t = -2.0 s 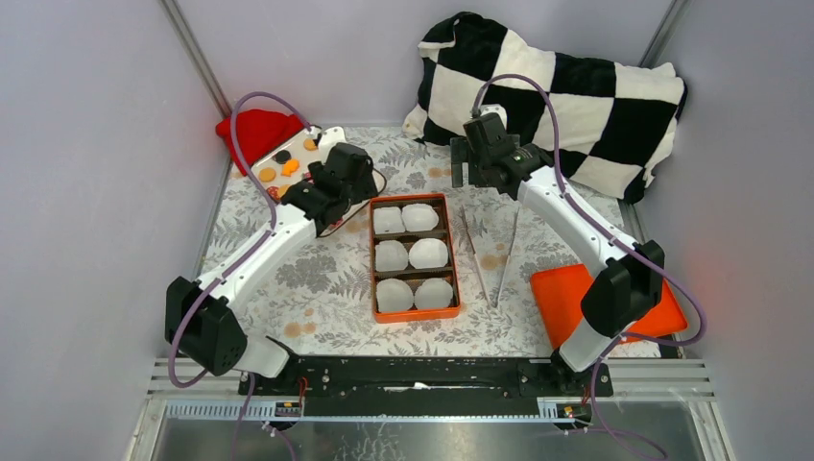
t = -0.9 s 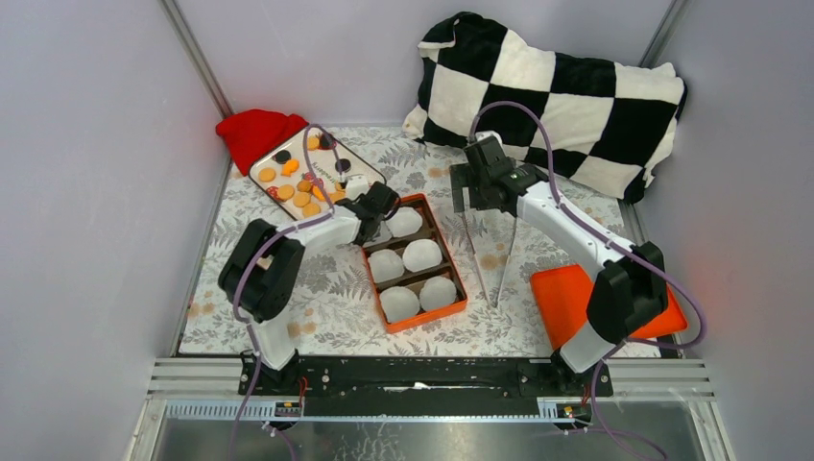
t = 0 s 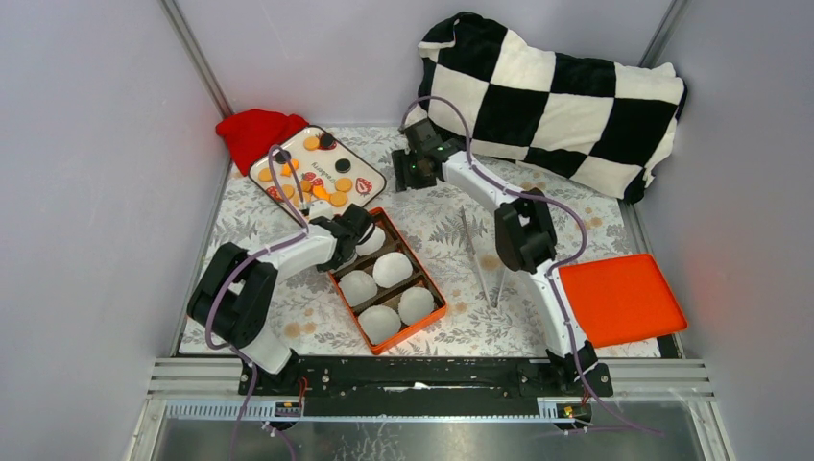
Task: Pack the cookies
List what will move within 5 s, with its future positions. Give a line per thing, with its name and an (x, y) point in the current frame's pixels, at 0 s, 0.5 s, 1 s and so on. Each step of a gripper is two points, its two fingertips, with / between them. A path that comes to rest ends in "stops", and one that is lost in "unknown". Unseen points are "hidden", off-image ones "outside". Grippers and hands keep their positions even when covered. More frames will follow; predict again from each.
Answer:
orange box with paper cups: (387, 280) (389, 283) (395, 286) (396, 287) (396, 287) (396, 287) (396, 287) (396, 287) (396, 288) (401, 294) (401, 294)
strawberry-print cookie tray: (318, 176) (318, 176) (315, 176) (308, 186) (308, 186) (307, 186) (305, 186) (305, 186) (320, 185) (376, 179) (415, 190)
metal tongs: (491, 257) (491, 257) (491, 257) (491, 257) (491, 257) (491, 257) (491, 257) (491, 257) (491, 257) (493, 258) (507, 263)
round orange cookie: (312, 143) (312, 143) (309, 143) (290, 155) (290, 155) (290, 155) (288, 155) (287, 156) (297, 157) (351, 150) (393, 156)
fish-shaped orange cookie: (290, 167) (290, 167) (287, 167) (277, 182) (277, 182) (277, 182) (276, 182) (276, 183) (291, 184) (347, 176) (386, 183)
robot's left gripper: (319, 263)/(319, 263) (325, 264)/(325, 264) (332, 262)/(336, 260) (333, 264)/(337, 263) (335, 266)/(339, 265) (335, 266)/(339, 265) (335, 264)/(338, 263) (335, 263)/(339, 262) (334, 260)/(338, 259) (335, 258)/(339, 257) (347, 261)/(350, 260)
robot's right gripper: (397, 191)/(414, 188) (371, 199)/(395, 196) (375, 191)/(381, 192) (391, 189)/(391, 189) (395, 193)/(398, 193) (364, 188)/(379, 189) (356, 197)/(368, 201) (366, 198)/(366, 198) (383, 190)/(383, 190) (443, 180)/(443, 180) (489, 201)/(489, 201)

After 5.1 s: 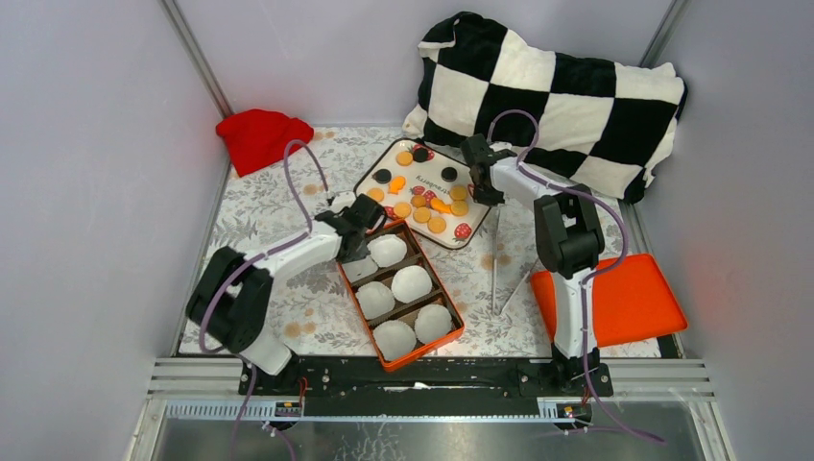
orange box with paper cups: (401, 294) (371, 278) (347, 264) (342, 261) (342, 261) (342, 261) (342, 260) (343, 253) (340, 242) stops
strawberry-print cookie tray: (426, 194) (426, 194) (426, 194) (426, 194) (429, 199) (437, 215) (439, 235) (439, 247) stops
metal tongs: (511, 265) (511, 265) (511, 265) (511, 265) (512, 265) (516, 264) (525, 259) stops
round orange cookie: (404, 158) (406, 158) (406, 158) (406, 158) (411, 161) (426, 171) (437, 188) (443, 200) stops
fish-shaped orange cookie: (397, 185) (397, 185) (398, 184) (398, 183) (400, 187) (407, 197) (415, 213) (415, 219) hidden (415, 220) (415, 220)
robot's left gripper: (349, 257)/(351, 256) (326, 240)/(327, 239) (306, 219)/(306, 219) (318, 194)/(330, 186) (337, 198)/(337, 198) (342, 209)/(342, 209) (341, 214)/(341, 214) (341, 196)/(341, 196) (349, 174)/(349, 174) (393, 186)/(398, 185) (390, 200)/(395, 199)
robot's right gripper: (493, 205)/(493, 205) (498, 217)/(498, 217) (499, 227)/(499, 227) (475, 209)/(484, 209) (452, 229)/(452, 229) (433, 276)/(433, 276) (426, 293)/(426, 293) (402, 306)/(402, 306) (394, 272)/(409, 266) (496, 226)/(514, 228) (522, 248)/(537, 251)

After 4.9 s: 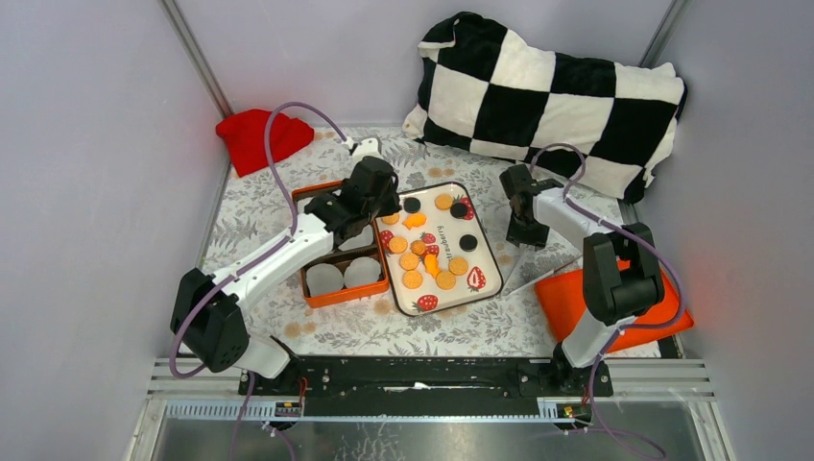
metal tongs: (530, 262) (527, 247) (517, 226) (507, 220) (511, 218) (511, 217) (510, 215) (511, 216) (501, 186) (470, 208) (461, 217)
robot's left gripper: (390, 198)/(395, 197) (391, 204)/(397, 203) (393, 208)/(398, 207) (394, 211)/(399, 210) (396, 214)/(401, 213) (397, 213)/(402, 212) (396, 215)/(401, 215) (396, 215)/(401, 214) (398, 201)/(403, 200) (372, 203)/(378, 201) (368, 206)/(375, 204)
robot's right gripper: (520, 245)/(536, 248) (522, 241)/(522, 241) (498, 217)/(498, 217) (485, 219)/(499, 217) (494, 216)/(528, 215) (496, 250)/(529, 253) (493, 234)/(520, 239) (506, 235)/(519, 237) (490, 213)/(508, 212) (465, 236)/(480, 232) (460, 237)/(475, 231)

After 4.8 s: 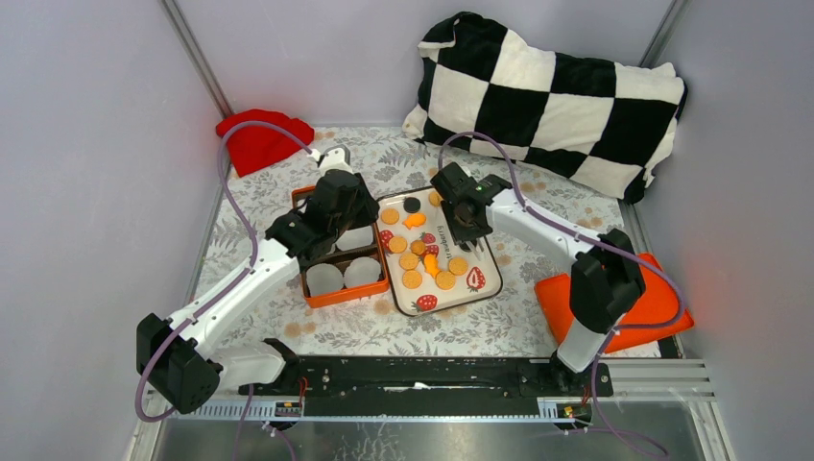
metal tongs: (463, 219) (458, 213) (457, 215) (448, 212) (442, 209) (411, 188) (415, 206) (451, 228) (450, 230) (439, 227) (436, 226)
robot's left gripper: (369, 206)/(376, 204) (368, 207)/(375, 205) (369, 209)/(376, 207) (368, 209)/(376, 207) (367, 209)/(375, 207) (336, 200)/(338, 199) (327, 203)/(329, 201) (338, 207)/(340, 206) stops
robot's right gripper: (463, 240)/(477, 235) (459, 233)/(473, 227) (456, 238)/(470, 234) (446, 237)/(459, 233) (442, 231)/(455, 227) (413, 205)/(426, 201) (405, 222)/(417, 217) (454, 243)/(467, 239) (455, 261)/(468, 256) (441, 252)/(453, 247) (440, 247)/(452, 243)

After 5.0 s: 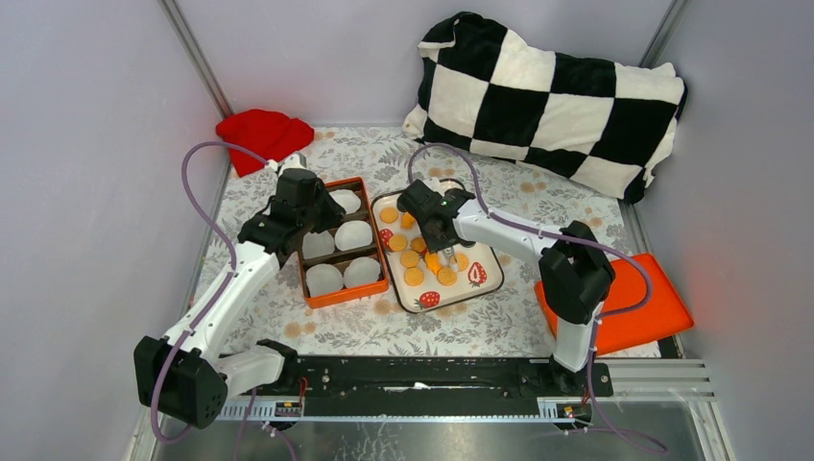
metal tongs: (436, 225) (440, 199) (442, 214) (443, 227) (439, 225) (434, 222) (419, 192) (373, 185) (372, 201) (376, 207) (408, 216)
round orange cookie: hidden (424, 197) hidden hidden hidden hidden (396, 163) (351, 167) (348, 193) (347, 199) (346, 201)
robot's left gripper: (340, 211)/(342, 210) (341, 211)/(342, 210) (340, 210)/(342, 209) (341, 210)/(342, 209) (341, 210)/(343, 209) (341, 211)/(343, 210) (334, 202)/(336, 201) (298, 191)/(300, 189) (300, 195)/(302, 194) (308, 197)/(310, 196) (310, 193)/(312, 191)
robot's right gripper: (440, 246)/(451, 242) (436, 216)/(449, 212) (447, 241)/(459, 237) (444, 252)/(456, 248) (439, 249)/(458, 242) (437, 242)/(446, 239) (424, 215)/(436, 212) (367, 201)/(378, 197) (369, 221)/(379, 216) (367, 224)/(381, 218) (394, 213)/(408, 207)

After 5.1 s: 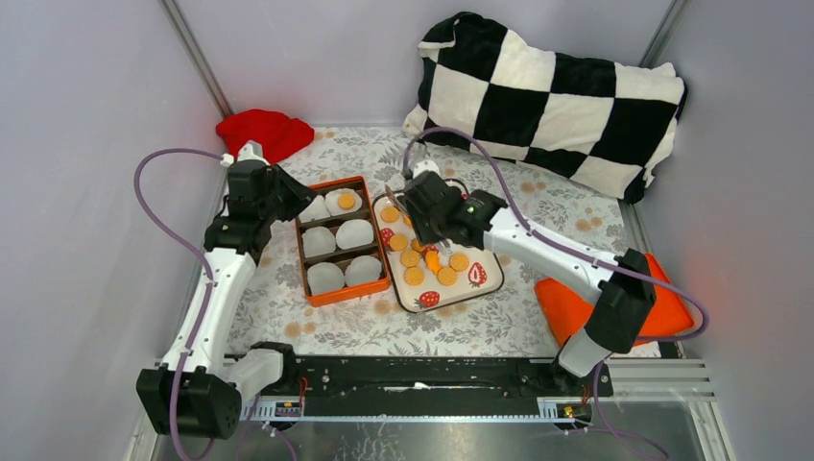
metal tongs: (417, 218) (440, 241) (422, 231) (402, 211) (378, 197) (342, 215) (342, 218) (361, 222) (420, 236) (419, 240) (418, 228)
fish-shaped orange cookie: (410, 218) (410, 218) hidden hidden (353, 171) (315, 201) (312, 207) stops
robot's left gripper: (312, 193)/(314, 192) (316, 198)/(318, 196) (317, 201)/(319, 199) (317, 201)/(319, 199) (255, 168)/(256, 166) (240, 170)/(242, 167) (243, 171)/(245, 168) (252, 175)/(254, 171) (263, 179)/(265, 176) stops
robot's right gripper: (420, 232)/(433, 226) (439, 259)/(451, 253) (428, 256)/(442, 249) (423, 246)/(433, 242) (373, 205)/(384, 200) (343, 231)/(352, 225) (337, 231)/(349, 224) (366, 228)/(376, 221) (428, 245)/(439, 239) (428, 254)/(440, 247) (420, 239)/(432, 233)

